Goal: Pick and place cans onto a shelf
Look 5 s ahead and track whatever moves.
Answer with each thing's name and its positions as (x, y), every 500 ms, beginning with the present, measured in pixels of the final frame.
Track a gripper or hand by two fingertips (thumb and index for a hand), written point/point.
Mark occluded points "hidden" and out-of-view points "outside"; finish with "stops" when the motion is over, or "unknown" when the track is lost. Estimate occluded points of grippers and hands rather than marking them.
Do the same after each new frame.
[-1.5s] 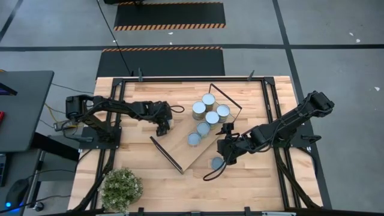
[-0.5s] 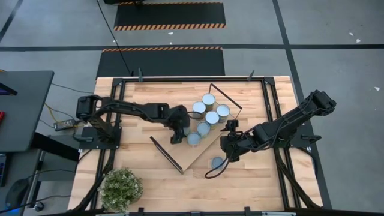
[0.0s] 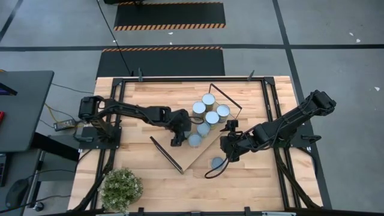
robot's left gripper: (188, 127)/(187, 138) (188, 128)/(186, 139) (187, 125)/(186, 137) (187, 125)/(187, 137) (187, 125)/(187, 137) (187, 127)/(188, 138) (187, 128)/(187, 139) (186, 128)/(186, 141) (186, 128)/(185, 143) (180, 125)/(179, 140) (174, 121)/(174, 136)
robot's right gripper: (221, 148)/(220, 132) (220, 148)/(220, 132) (218, 150)/(217, 134) (210, 153)/(210, 136) (202, 155)/(203, 137) (199, 154)/(201, 136) stops

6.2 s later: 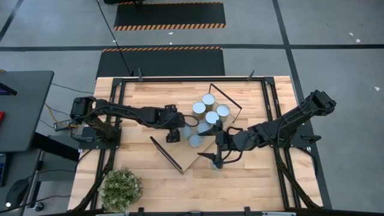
short tin can: (217, 164) hidden hidden hidden hidden hidden (217, 164) (217, 164) (216, 165) (207, 165) (196, 163)
robot's left gripper: (178, 117)/(179, 132) (179, 120)/(179, 135) (178, 119)/(178, 135) (177, 118)/(178, 134) (179, 118)/(180, 134) (177, 118)/(178, 134) (174, 125)/(174, 141) (174, 125)/(174, 140) (175, 124)/(175, 140) (174, 125)/(174, 141) (172, 125)/(171, 141)
robot's right gripper: (197, 154)/(199, 135) (199, 154)/(200, 136) (201, 146)/(204, 130) (199, 148)/(202, 134) (198, 144)/(201, 130) (200, 150)/(202, 135) (215, 171)/(212, 155) (219, 172)/(215, 156) (219, 170)/(216, 158) (210, 173)/(205, 161) (198, 167)/(194, 154)

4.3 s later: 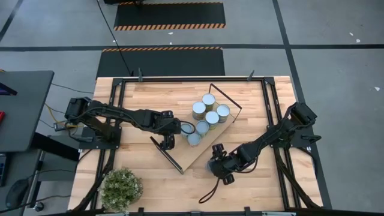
short tin can: (185, 130) (185, 130) (185, 131) (182, 132) (178, 134) stops
short tin can: (213, 166) (199, 163) (192, 162) (190, 161) (190, 161) (189, 161) (186, 163) (183, 163) (181, 162) (179, 161) (178, 159)
short tin can: (194, 140) (194, 140) (194, 140) (190, 142) (186, 145) stops
short tin can: (202, 128) (202, 128) (202, 128) (198, 130) (193, 133) stops
wooden shelf with black frame: (196, 132) (196, 132) (196, 132) (191, 134) (187, 137) stops
robot's left gripper: (175, 124)/(175, 140) (173, 125)/(173, 141) (166, 126)/(166, 141) (163, 120)/(163, 136) (167, 118)/(168, 135) (170, 118)/(171, 134) (166, 111)/(169, 128) (160, 108)/(164, 124) stops
robot's right gripper: (215, 172)/(212, 160) (202, 169)/(198, 157) (196, 166)/(192, 154) (192, 165)/(187, 154) (193, 165)/(188, 154) (193, 166)/(188, 155) (191, 168)/(186, 157) (187, 171)/(181, 160) (185, 169)/(178, 158) (184, 168)/(177, 154) (180, 164)/(173, 151)

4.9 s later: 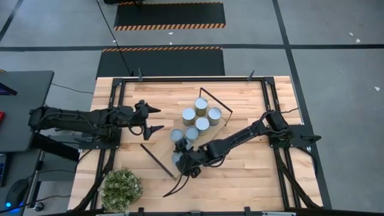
robot's left gripper: (161, 111)/(164, 126) (161, 112)/(164, 127) (161, 110)/(164, 126) (162, 113)/(164, 128) (152, 104)/(156, 119) (147, 102)/(152, 117) (145, 102)/(150, 117) (146, 106)/(150, 122) stops
robot's right gripper: (180, 165)/(174, 152) (179, 164)/(173, 150) (195, 160)/(191, 145) (210, 152)/(210, 136) (224, 138)/(225, 123) (232, 126)/(234, 112) (238, 115)/(242, 103) (241, 109)/(247, 100) stops

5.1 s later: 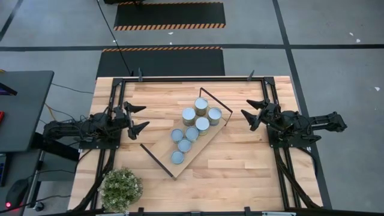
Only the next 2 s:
human hand: outside outside (1, 196)/(8, 186) (3, 193)/(16, 182) (4, 194)/(18, 183)

